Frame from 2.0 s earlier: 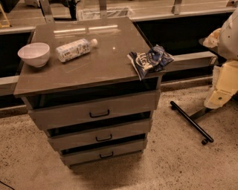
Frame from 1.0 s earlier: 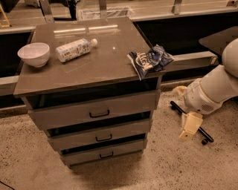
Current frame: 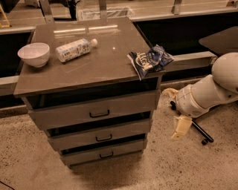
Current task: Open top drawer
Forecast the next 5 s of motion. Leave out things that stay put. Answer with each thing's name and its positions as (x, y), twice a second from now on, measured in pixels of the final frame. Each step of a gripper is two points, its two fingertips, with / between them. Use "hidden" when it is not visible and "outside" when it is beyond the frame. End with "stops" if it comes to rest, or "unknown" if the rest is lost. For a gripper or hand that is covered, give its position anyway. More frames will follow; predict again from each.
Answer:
gray drawer with black handle: (96, 106) (96, 106) (96, 106) (96, 106) (96, 106) (96, 106) (96, 106) (96, 106) (96, 108) (96, 111) (96, 113)
robot gripper: (163, 92)/(173, 138) (158, 92)/(161, 137) (153, 90)/(157, 134) (148, 88)/(154, 130) (143, 88)/(149, 125) (138, 88)/(144, 120) (138, 89)/(142, 116) (138, 91)/(142, 113) (139, 92)/(142, 113) (141, 98)/(148, 123) (145, 106)/(154, 132)

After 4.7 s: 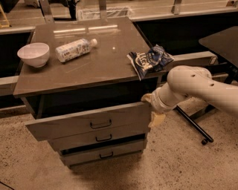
gray drawer with black handle: (96, 112) (96, 113) (96, 113) (96, 113) (96, 113) (96, 113) (97, 116) (97, 122) (97, 125) stops
robot gripper: (142, 99)/(149, 126) (145, 107)/(155, 133) (142, 98)/(152, 129) (136, 88)/(146, 122) (130, 89)/(141, 119) (133, 100)/(143, 124) (135, 108)/(147, 129) (140, 114)/(152, 130) (141, 107)/(155, 125) (136, 106)/(139, 110) (131, 111)/(133, 114)

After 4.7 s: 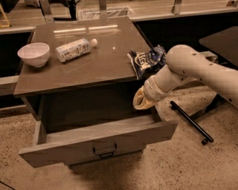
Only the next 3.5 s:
gray drawer with black handle: (97, 125) (97, 125) (98, 125) (98, 126) (98, 127) (98, 130) stops
robot gripper: (134, 105)/(136, 108) (130, 114)/(132, 116) (130, 120)/(132, 122) (132, 124)/(134, 126) (134, 128)/(136, 130) (136, 132)/(139, 134) (141, 133)/(143, 135) (142, 126)/(144, 129)

